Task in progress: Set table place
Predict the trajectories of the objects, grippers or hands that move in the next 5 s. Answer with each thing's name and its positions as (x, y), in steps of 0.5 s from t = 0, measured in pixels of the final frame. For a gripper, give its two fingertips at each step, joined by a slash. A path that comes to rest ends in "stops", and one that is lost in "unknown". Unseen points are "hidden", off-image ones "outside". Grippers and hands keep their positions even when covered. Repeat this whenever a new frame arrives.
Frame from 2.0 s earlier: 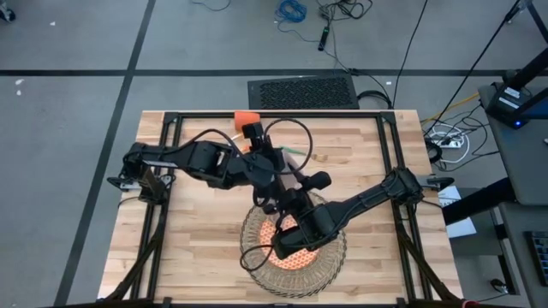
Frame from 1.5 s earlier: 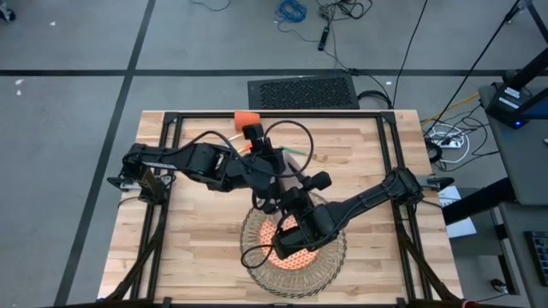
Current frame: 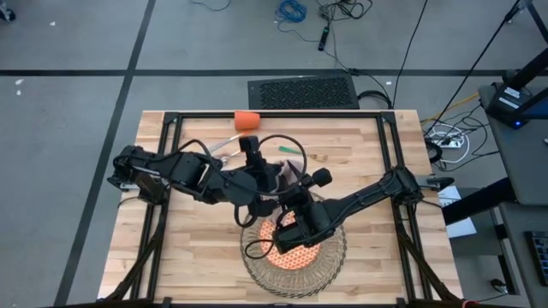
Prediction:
pink cloth napkin: (290, 180) (287, 185) (285, 188) (284, 192) (282, 195) (283, 205) (284, 225) (285, 244) (290, 239) (290, 223) (288, 209)
robot's left gripper: (282, 167)/(282, 167) (282, 173)/(282, 173) (281, 172)/(281, 172) (279, 171)/(279, 171) (273, 182)/(273, 182) (264, 177)/(264, 177) (257, 183)/(257, 183) (250, 180)/(250, 180) (245, 196)/(245, 196) (240, 202)/(239, 203) (242, 171)/(243, 181)
robot's right gripper: (280, 164)/(288, 159) (275, 170)/(284, 165) (278, 180)/(285, 175) (286, 186)/(286, 186) (287, 188)/(287, 188) (288, 201)/(288, 201) (297, 220)/(297, 220) (302, 223)/(302, 223) (300, 217)/(300, 217) (298, 193)/(298, 193) (293, 179)/(293, 179)

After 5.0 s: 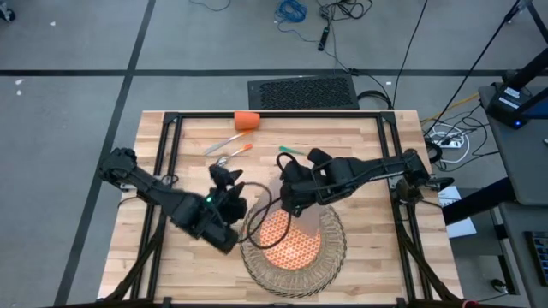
pink cloth napkin: (288, 209) (281, 200) (271, 192) (269, 188) (269, 187) (267, 189) (265, 191) (265, 191) (264, 193) (265, 201) (266, 204)
robot's left gripper: (242, 171)/(243, 181) (233, 192)/(239, 202) (238, 192)/(244, 200) (240, 189)/(246, 196) (242, 176)/(248, 183) (243, 181)/(247, 185) (244, 180)/(247, 184) (246, 180)/(249, 184) (249, 183)/(249, 183) (243, 183)/(243, 183) (244, 191)/(244, 191)
robot's right gripper: (293, 179)/(293, 179) (279, 175)/(279, 175) (263, 168)/(263, 168) (265, 164)/(265, 164) (264, 164)/(264, 164) (266, 168)/(266, 168) (261, 168)/(261, 168) (260, 168)/(260, 168) (260, 171)/(260, 171) (261, 182)/(261, 182) (259, 191)/(260, 187)

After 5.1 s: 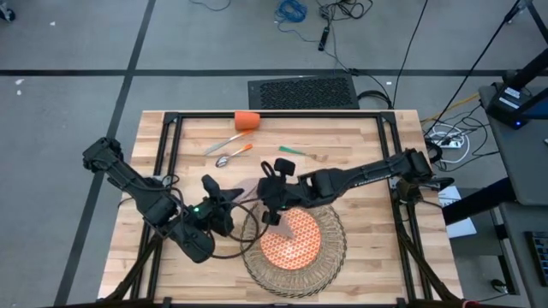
pink cloth napkin: (266, 204) (265, 202) (266, 199) (265, 204) (265, 206) (266, 208) (267, 210) (268, 210) (270, 210) (272, 209) (277, 201)
robot's left gripper: (244, 191)/(244, 191) (244, 192)/(244, 192) (243, 195)/(243, 195) (242, 195)/(242, 195) (245, 197)/(245, 197) (244, 198)/(244, 198) (243, 202)/(243, 202) (226, 220)/(226, 220) (236, 211)/(236, 211) (249, 172)/(249, 172) (256, 165)/(256, 165)
robot's right gripper: (259, 192)/(260, 187) (256, 193)/(258, 185) (252, 191)/(255, 183) (262, 190)/(264, 183) (262, 196)/(263, 191) (268, 196)/(269, 191) (273, 201)/(273, 201) (285, 206)/(285, 206) (287, 196)/(287, 196) (289, 171)/(289, 171) (290, 161)/(290, 161)

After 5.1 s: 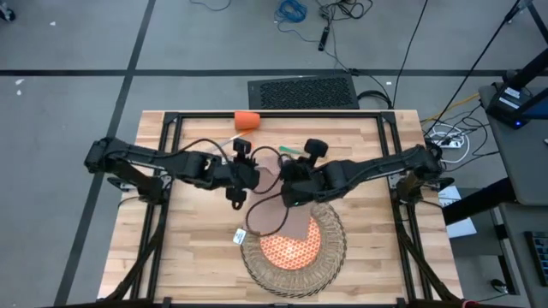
robot's left gripper: (257, 165)/(257, 165) (260, 167)/(260, 167) (254, 195)/(254, 195) (253, 207)/(253, 207) (251, 214)/(250, 216) (254, 217)/(249, 228) (250, 223)/(246, 235) (246, 201)/(245, 213) (246, 180)/(247, 192) (252, 171)/(252, 182) (257, 173)/(256, 182)
robot's right gripper: (293, 159)/(293, 159) (300, 168)/(300, 168) (299, 194)/(299, 194) (299, 216)/(299, 216) (297, 229)/(297, 226) (297, 243)/(297, 233) (295, 242)/(295, 231) (295, 237)/(296, 226) (304, 215)/(306, 204) (306, 200)/(309, 190) (312, 193)/(315, 184)

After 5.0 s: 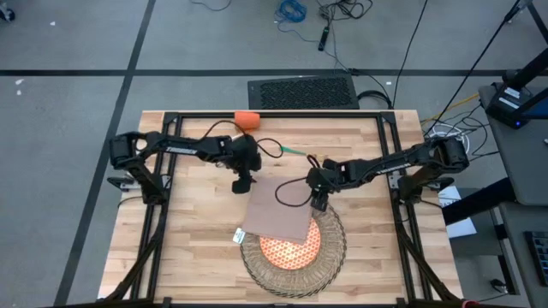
pink cloth napkin: (278, 209) (278, 209) (278, 209) (278, 209) (276, 209) (277, 200) (278, 187) (280, 175) stops
robot's left gripper: (256, 172)/(255, 182) (260, 178)/(258, 187) (263, 184)/(262, 189) (261, 185)/(260, 189) (260, 186)/(260, 189) (258, 185)/(258, 185) (263, 174)/(263, 174) (260, 156)/(260, 156) (260, 155)/(260, 155) (259, 156)/(259, 156) (260, 160)/(260, 160)
robot's right gripper: (312, 192)/(315, 184) (310, 194)/(313, 185) (309, 193)/(310, 189) (309, 197)/(311, 190) (303, 198)/(303, 196) (300, 195)/(300, 195) (296, 179)/(296, 179) (309, 160)/(309, 160) (311, 158)/(311, 158) (305, 162)/(305, 162) (306, 167)/(306, 167)

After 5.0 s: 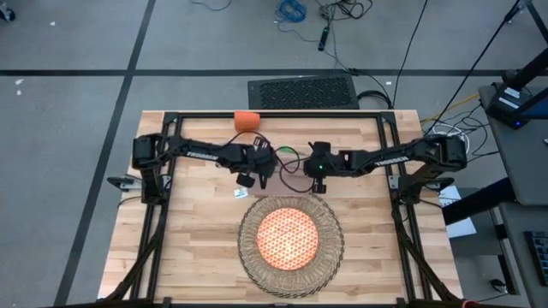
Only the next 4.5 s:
robot's left gripper: (260, 160)/(260, 160) (265, 167)/(265, 167) (262, 177)/(262, 177) (254, 185)/(254, 185) (260, 183)/(258, 187) (262, 176)/(260, 180) stops
robot's right gripper: (306, 167)/(306, 167) (303, 171)/(303, 171) (304, 182)/(304, 182) (306, 188)/(306, 184) (305, 182)/(306, 176) (304, 180)/(306, 175) (302, 182)/(303, 178) (305, 179)/(307, 175) (308, 175)/(309, 171) (303, 176)/(304, 172)

